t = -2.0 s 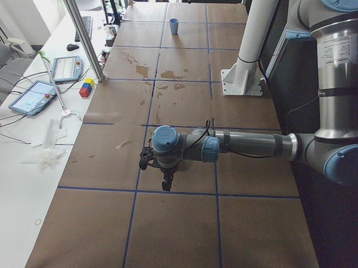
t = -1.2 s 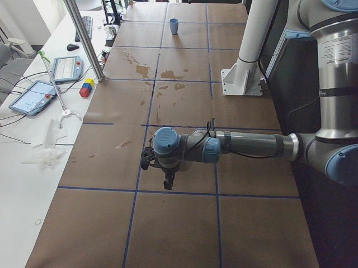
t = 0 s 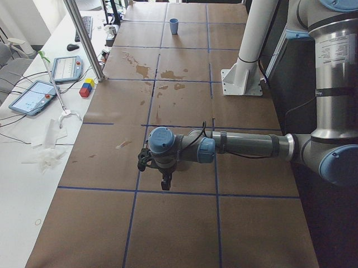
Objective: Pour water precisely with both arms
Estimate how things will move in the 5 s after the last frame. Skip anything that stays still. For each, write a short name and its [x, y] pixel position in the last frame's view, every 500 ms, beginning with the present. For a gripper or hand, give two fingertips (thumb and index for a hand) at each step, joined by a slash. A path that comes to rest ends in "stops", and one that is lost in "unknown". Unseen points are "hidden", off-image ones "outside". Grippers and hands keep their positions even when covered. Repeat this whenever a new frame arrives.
light green bowl: hidden hidden hidden [174, 155] [173, 155] [171, 150] [169, 147] hidden [177, 80] stops
robot's left gripper: [169, 185]/[172, 166] [170, 173]/[172, 156] [171, 170]/[173, 154] [170, 168]/[171, 153] [170, 167]/[171, 157] [170, 163]/[170, 161] [169, 146]/[169, 146] [172, 113]/[172, 112] [179, 90]/[179, 90] [181, 84]/[181, 83] [180, 82]/[180, 82]

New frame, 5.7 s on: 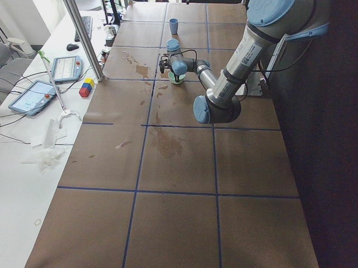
robot's left gripper: [178, 82]/[178, 82] [178, 84]/[178, 80] [177, 82]/[176, 71] [177, 81]/[176, 70] [176, 84]/[175, 73] stops
robot's right gripper: [188, 6]/[186, 2] [188, 6]/[186, 2] [188, 8]/[185, 4] [188, 16]/[186, 12] [189, 23]/[187, 19] [187, 24]/[186, 20] [184, 22]/[182, 17] [183, 25]/[182, 19] [184, 28]/[183, 21] [183, 29]/[182, 23] [182, 31]/[181, 25]

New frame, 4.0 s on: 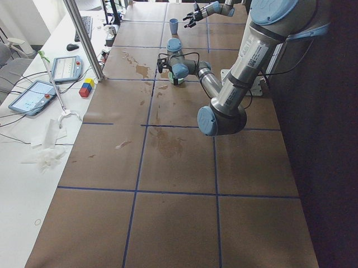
robot's right gripper: [184, 28]/[183, 21] [183, 29]/[182, 23] [182, 31]/[181, 25] [181, 29]/[180, 23] [178, 29]/[178, 23] [177, 30]/[177, 24] [177, 30]/[176, 24] [174, 32]/[174, 26] [172, 31]/[172, 25] [171, 30]/[170, 25] [167, 31]/[167, 25]

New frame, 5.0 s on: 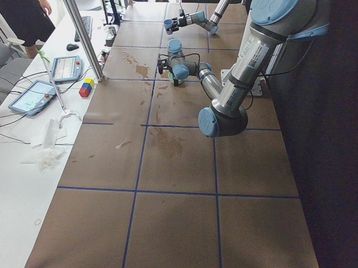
hand on the left: [50, 9]/[48, 14] [41, 7]/[40, 12] outside outside outside [26, 21]/[26, 26] [30, 27]/[29, 32] [37, 36]/[34, 41] [38, 39]/[35, 44] [38, 42]/[35, 47] [39, 44]/[35, 49]
hand on the right: outside outside outside outside [49, 9]/[51, 13] [57, 8]/[60, 12] [61, 9]/[64, 13] [59, 11]/[62, 14] outside outside outside
robot's right gripper: [167, 31]/[166, 25] [165, 34]/[163, 28] [165, 42]/[163, 36] [167, 55]/[165, 48] [171, 61]/[169, 53] [173, 63]/[170, 53] [175, 63]/[173, 52] stops

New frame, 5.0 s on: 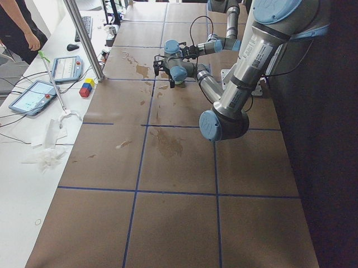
blue cup: hidden hidden [177, 44] [177, 36] [177, 29] [177, 26] [177, 27] stops
hand on the left: [39, 45]/[35, 50] [37, 47]/[33, 52] [35, 49]/[31, 53] [35, 50]/[31, 55] [37, 51]/[33, 56] [36, 55]/[34, 60] [34, 60]/[33, 65] [34, 59]/[33, 64] [34, 58]/[33, 63] [33, 60]/[31, 64] [31, 62]/[30, 66]
robot's right gripper: [176, 62]/[173, 52] [175, 59]/[173, 50] [175, 51]/[174, 44] [176, 38]/[175, 33] [175, 30]/[175, 25] [175, 29]/[176, 24] [175, 31]/[176, 26] [174, 33]/[175, 28] [174, 32]/[176, 27] [174, 31]/[175, 25] [175, 28]/[176, 22]

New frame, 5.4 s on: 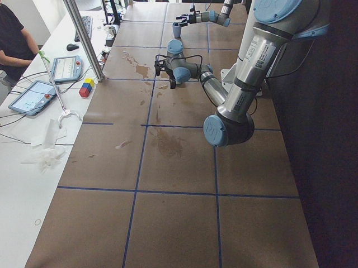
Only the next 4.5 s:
robot's left gripper: [172, 89]/[171, 77] [172, 89]/[171, 78] [172, 91]/[170, 79] [174, 90]/[173, 78] [181, 88]/[179, 77] [181, 86]/[179, 75] [183, 87]/[181, 76] [184, 87]/[183, 76] [183, 86]/[182, 76] [181, 85]/[179, 77]
robot's right gripper: [176, 25]/[176, 19] [175, 23]/[175, 17] [171, 20]/[171, 14] [167, 14]/[167, 9] [166, 7]/[164, 2] [170, 4]/outside [178, 4]/[176, 1] [180, 4]/[179, 2] [178, 3]/outside [178, 3]/outside

